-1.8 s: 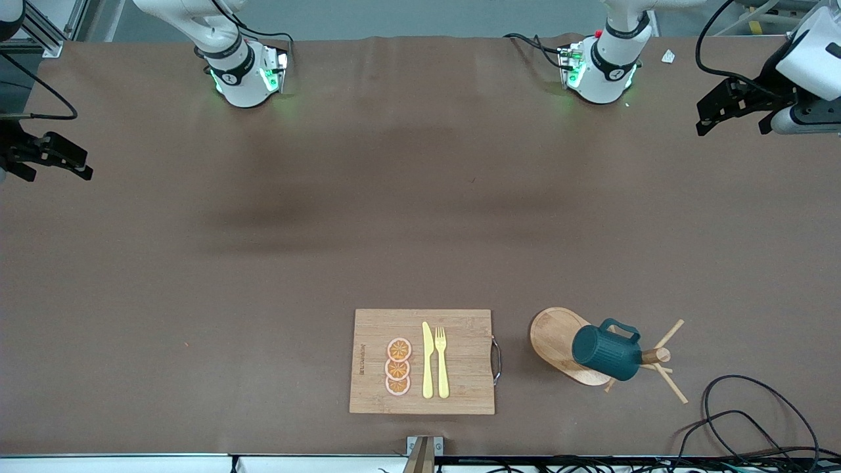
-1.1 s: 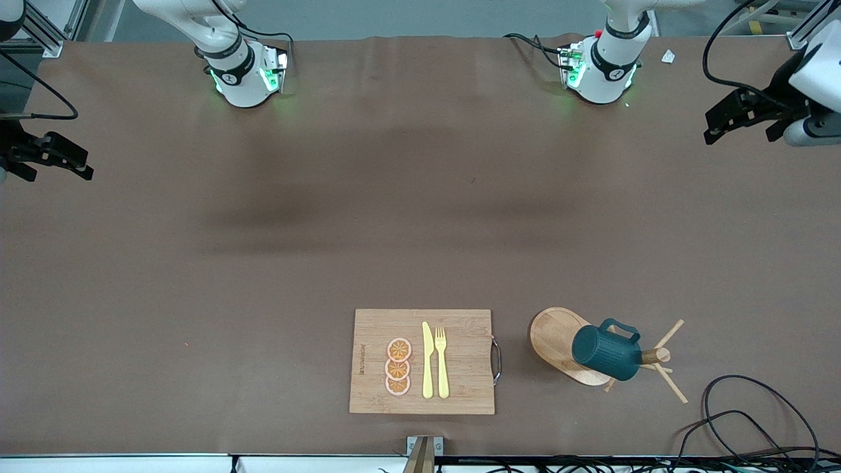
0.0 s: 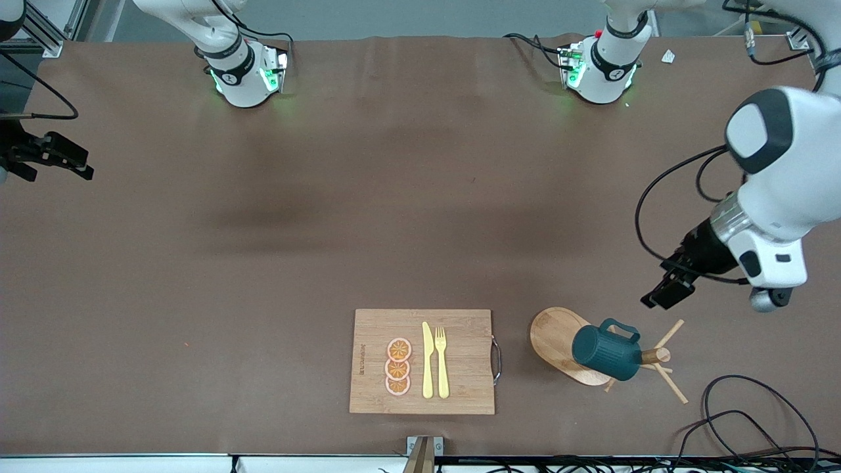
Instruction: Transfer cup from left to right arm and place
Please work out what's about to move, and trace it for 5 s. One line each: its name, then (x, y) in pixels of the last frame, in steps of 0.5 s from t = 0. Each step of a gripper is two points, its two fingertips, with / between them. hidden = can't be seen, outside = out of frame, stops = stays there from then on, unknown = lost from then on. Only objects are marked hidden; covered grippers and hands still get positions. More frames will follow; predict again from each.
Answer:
teal mug: (606, 351) (606, 351) (606, 351) (606, 351) (606, 351) (589, 349) (548, 333) (487, 303) (431, 274) (426, 264) (422, 254)
robot's left gripper: (646, 304)/(663, 271) (619, 343)/(617, 304) (618, 361)/(608, 321) (614, 366)/(603, 328) (604, 367)/(594, 331) (601, 367)/(592, 334) (539, 348)/(538, 316) (462, 308)/(477, 284) (409, 272)/(434, 257) (392, 254)/(421, 245) (393, 241)/(422, 233)

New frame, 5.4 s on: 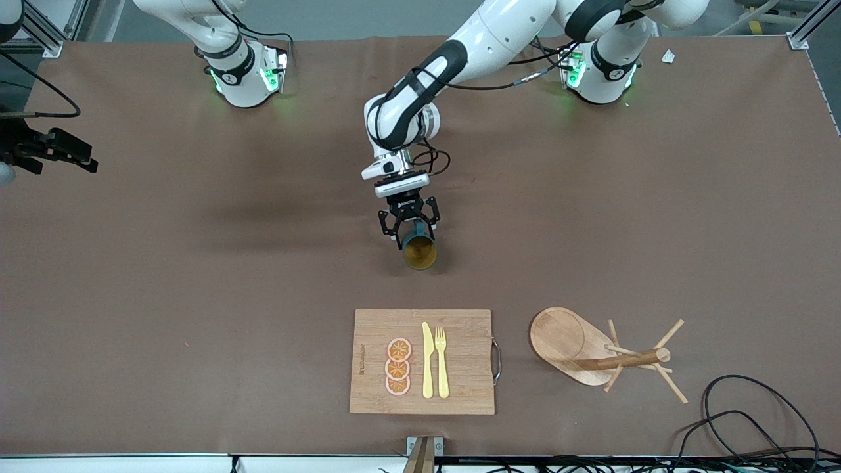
robot's left gripper: (401, 247)/(430, 239) (394, 254)/(424, 249) (386, 246)/(418, 241) (385, 213)/(416, 202) (375, 182)/(407, 167) (409, 201)/(445, 178) (495, 213)/(540, 191) (615, 229)/(667, 214) (693, 184)/(749, 176) (710, 156)/(768, 155) (704, 146)/(763, 147)
robot's right gripper: (43, 170)/(94, 168) (44, 169)/(95, 168) (43, 169)/(94, 168) (42, 169)/(93, 168) (56, 173)/(105, 171) (148, 207)/(188, 206) (243, 206)/(281, 211) (293, 201)/(328, 211) (344, 199)/(380, 207) (361, 220)/(397, 229) (364, 229)/(399, 237)

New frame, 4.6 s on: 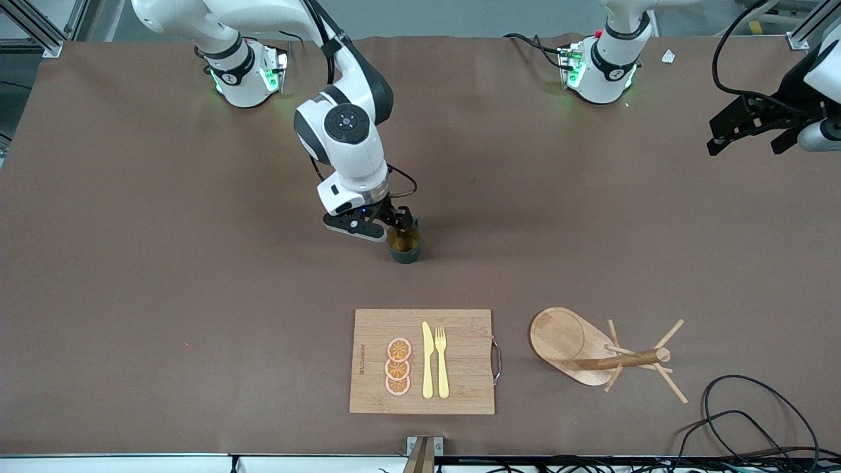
teal mug: (405, 242) (405, 242) (405, 242) (405, 242) (405, 242) (405, 242) (405, 244) (404, 246) (393, 239) (369, 232) (334, 218)
robot's right gripper: (363, 224)/(399, 233) (364, 229)/(399, 238) (367, 233)/(401, 241) (374, 237)/(399, 243) (377, 239)/(396, 244) (381, 241)/(391, 243) (385, 242)/(388, 243) (387, 243)/(388, 243) (373, 238)/(375, 238) (359, 234)/(361, 234) (330, 223)/(331, 222)

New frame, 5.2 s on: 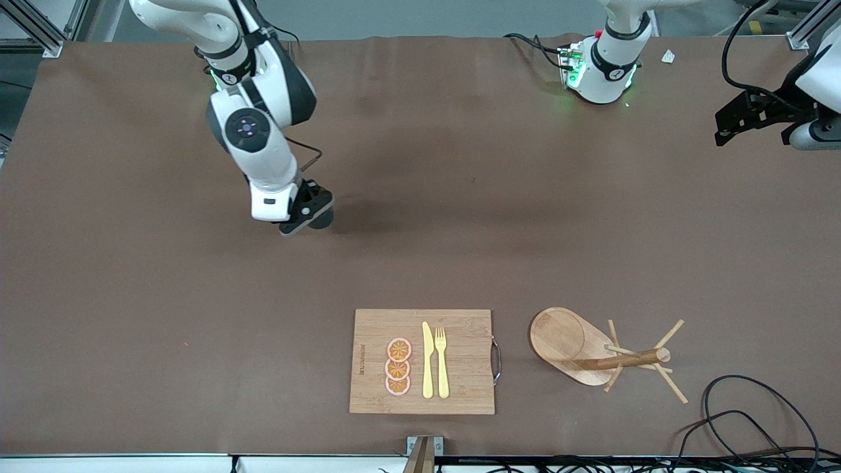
teal mug: (317, 212) (248, 226) (214, 230) (209, 230) (213, 229) (222, 227) (219, 228) (211, 226) stops
robot's right gripper: (301, 217)/(302, 216) (232, 237)/(232, 236) (205, 238)/(205, 236) (206, 239)/(206, 237) (208, 237)/(208, 236) (218, 238)/(218, 236) (215, 238)/(214, 237) (206, 238)/(205, 237) (200, 235)/(200, 234) (199, 243)/(198, 225) (198, 243)/(196, 218)

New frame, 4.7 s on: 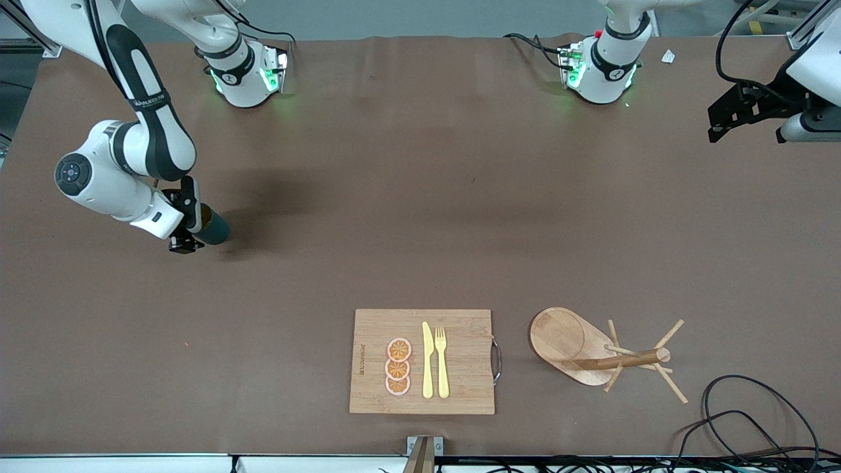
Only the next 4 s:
robot's left gripper: (713, 138)/(776, 138) (713, 138)/(776, 139) (717, 140)/(779, 140) (718, 141)/(780, 141) (712, 136)/(774, 136) (710, 133)/(771, 134) (701, 131)/(762, 133) (706, 122)/(768, 123) (708, 115)/(767, 117)
robot's right gripper: (199, 245)/(197, 220) (193, 241)/(191, 215) (136, 239)/(138, 208) (73, 246)/(96, 206) (74, 218)/(117, 190) (48, 183)/(99, 174) (43, 171)/(95, 175) (56, 176)/(108, 178) (64, 177)/(117, 178)

